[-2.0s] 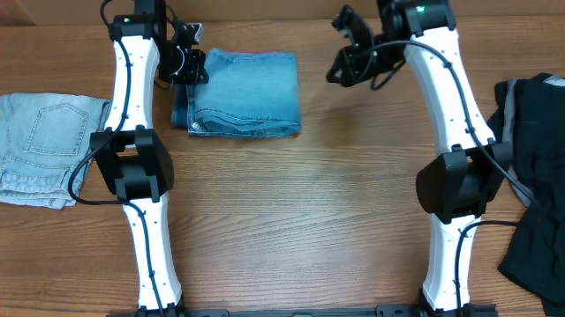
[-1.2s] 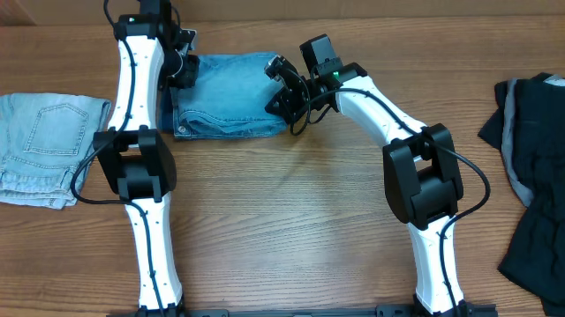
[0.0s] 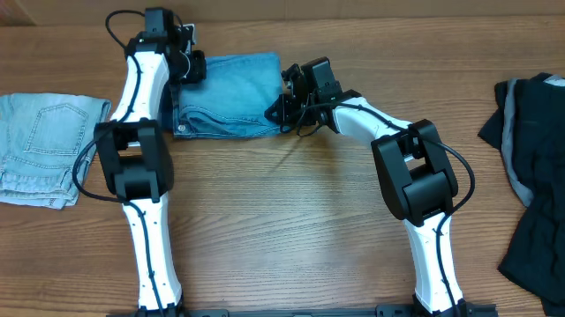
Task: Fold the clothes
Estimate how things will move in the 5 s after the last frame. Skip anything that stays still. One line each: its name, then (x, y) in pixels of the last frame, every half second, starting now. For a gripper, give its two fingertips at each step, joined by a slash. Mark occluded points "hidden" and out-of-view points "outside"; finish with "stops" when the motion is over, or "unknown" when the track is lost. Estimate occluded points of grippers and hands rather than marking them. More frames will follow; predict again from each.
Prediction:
folded medium-blue jeans: (222, 96) (221, 97) (220, 98) (213, 98) (213, 98) (218, 97) (229, 95) (241, 93) (186, 91) (114, 90) (42, 89)
robot's left gripper: (200, 74)/(202, 73) (195, 80)/(196, 79) (222, 136)/(224, 135) (164, 131)/(164, 131) (188, 80)/(188, 80) (187, 77)/(188, 77) (139, 53)/(155, 46) (188, 102)/(214, 92) (232, 101)/(234, 100) (127, 29)/(129, 27) (14, 87)/(14, 84)
robot's right gripper: (267, 118)/(267, 118) (266, 119)/(266, 119) (265, 119)/(265, 119) (259, 125)/(259, 125) (258, 84)/(258, 84) (249, 90)/(249, 90) (294, 76)/(294, 76) (290, 77)/(290, 77) (290, 78)/(290, 78) (389, 49)/(422, 66) (397, 51)/(430, 69)

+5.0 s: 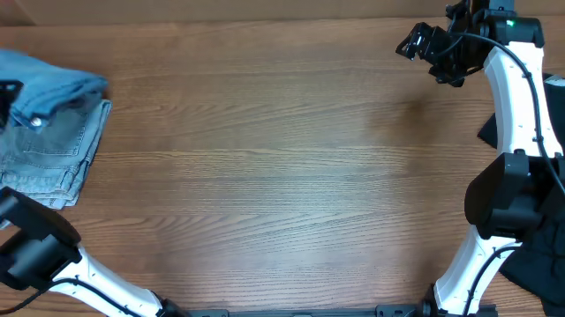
folded medium-blue jeans: (42, 89) (37, 122) (34, 141) stops
folded light-wash jeans: (46, 149) (41, 156) stops
robot's left gripper: (14, 87)/(14, 84) (21, 136)/(22, 133) outside (13, 149)/(13, 149) (30, 154)/(30, 154) (217, 50)/(257, 47) (270, 63)/(310, 69) stops
robot's right gripper: (397, 51)/(430, 69) (397, 51)/(430, 70) (397, 51)/(430, 70) (397, 51)/(430, 70) (397, 51)/(430, 70) (397, 51)/(430, 70) (397, 51)/(429, 70) (487, 109)/(554, 79) (448, 248)/(501, 227) (404, 180)/(450, 165) (394, 179)/(437, 169)

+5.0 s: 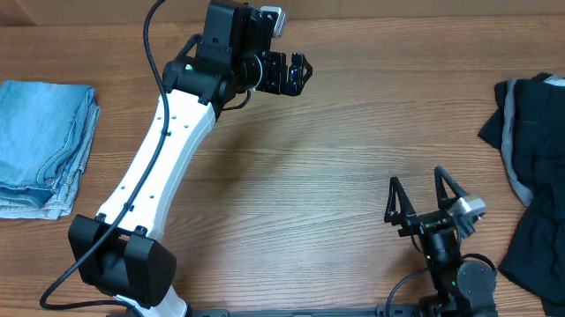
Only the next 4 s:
robot's left gripper: (268, 64)/(309, 69) (268, 64)/(309, 69) (263, 65)/(305, 71) (139, 147)/(198, 147) (153, 175)/(202, 176) (142, 189)/(190, 186) stops

